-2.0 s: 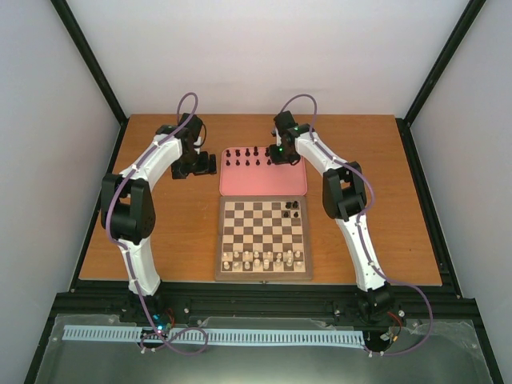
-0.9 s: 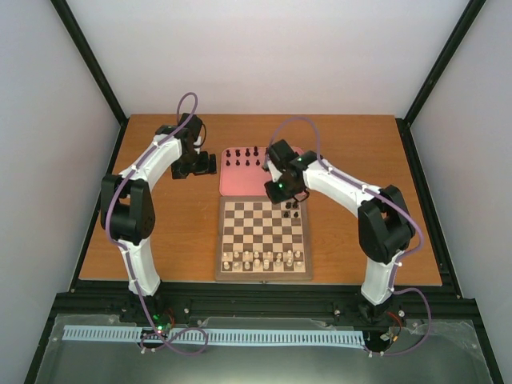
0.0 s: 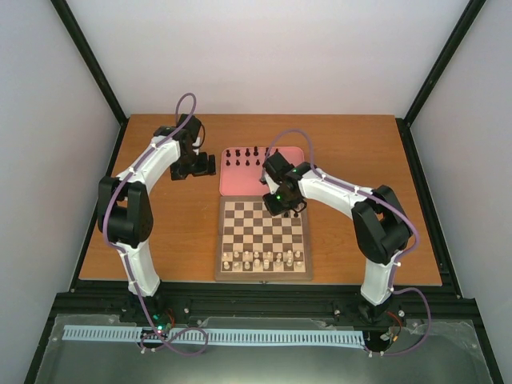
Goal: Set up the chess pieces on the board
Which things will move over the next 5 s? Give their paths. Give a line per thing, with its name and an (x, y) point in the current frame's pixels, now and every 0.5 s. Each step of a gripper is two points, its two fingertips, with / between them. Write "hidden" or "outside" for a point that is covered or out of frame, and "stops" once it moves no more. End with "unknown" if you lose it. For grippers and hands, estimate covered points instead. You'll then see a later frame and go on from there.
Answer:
robot's right gripper: (271, 211)/(274, 210) (272, 212)/(275, 211) (274, 215)/(278, 213) (270, 210)/(278, 206) (273, 204)/(284, 200) (277, 205)/(287, 201) (281, 204)/(291, 202) (283, 206)/(292, 204) (281, 208)/(291, 205) (280, 207)/(290, 204) (275, 177)/(288, 173)

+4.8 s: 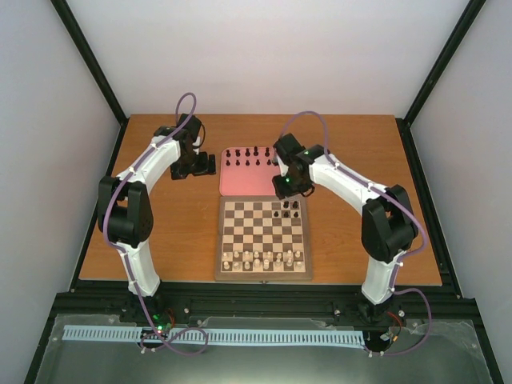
robot's right gripper: (278, 195)/(290, 191) (274, 151)/(286, 150) (272, 146)/(283, 145) (274, 150)/(283, 150) (272, 148)/(280, 147) (274, 151)/(278, 151) (277, 153)/(278, 153) (275, 168)/(276, 168) (275, 199)/(276, 199) stops

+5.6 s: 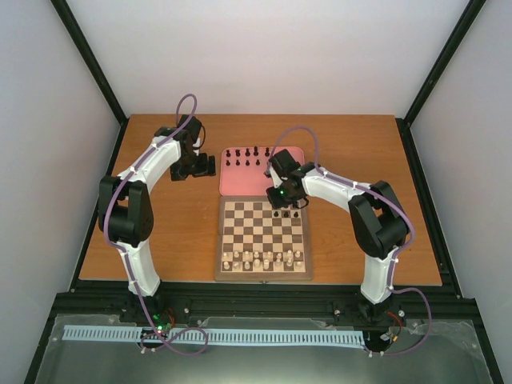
robot's right gripper: (273, 203)/(275, 202) (271, 203)/(276, 202) (269, 199)/(277, 196) (263, 149)/(278, 146) (262, 140)/(275, 138) (261, 148)/(273, 147) (262, 149)/(272, 148) (265, 150)/(270, 150) (265, 148)/(266, 147) (267, 126)/(269, 126) (262, 191)/(264, 190)

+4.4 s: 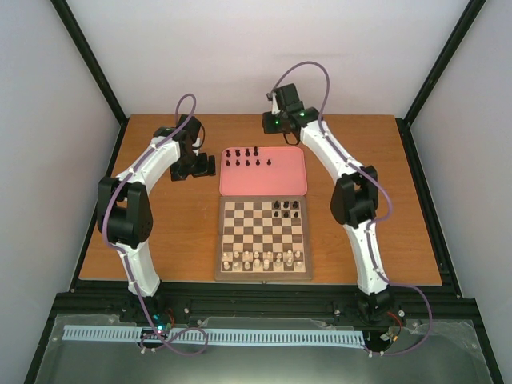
robot's right gripper: (266, 124)/(268, 124) (261, 186)/(263, 185) (263, 195)/(265, 194) (263, 197)/(264, 197) (262, 199)/(264, 198) (264, 202)/(266, 202) (256, 200)/(258, 199) stops

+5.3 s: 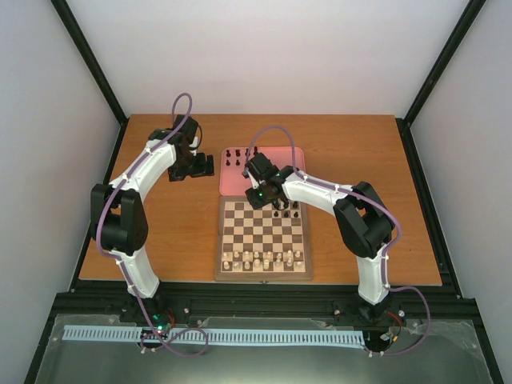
robot's right gripper: (252, 201)/(258, 197) (254, 200)/(257, 198) (255, 202)/(259, 201) (255, 203)/(258, 201) (254, 201)/(258, 199) (251, 202)/(260, 198) (246, 168)/(260, 163) (255, 137)/(267, 134) (252, 144)/(263, 142) (252, 148)/(261, 146) (254, 151)/(260, 150)

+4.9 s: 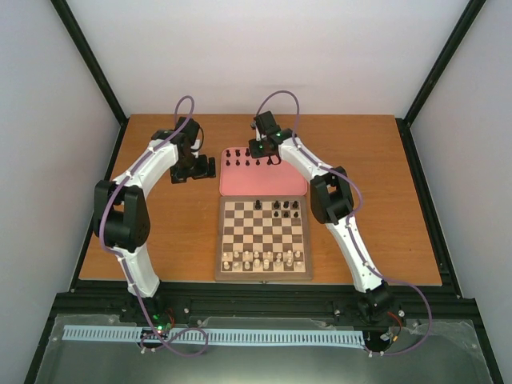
robot's right gripper: (253, 151)/(260, 149) (255, 148)/(257, 147) (254, 148)/(256, 148) (258, 141)/(260, 141) (265, 179)/(267, 178) (264, 196)/(266, 195) (266, 196)/(268, 195) (265, 198)/(267, 197) (265, 200)/(267, 199) (264, 202)/(269, 200) (263, 199)/(274, 194)

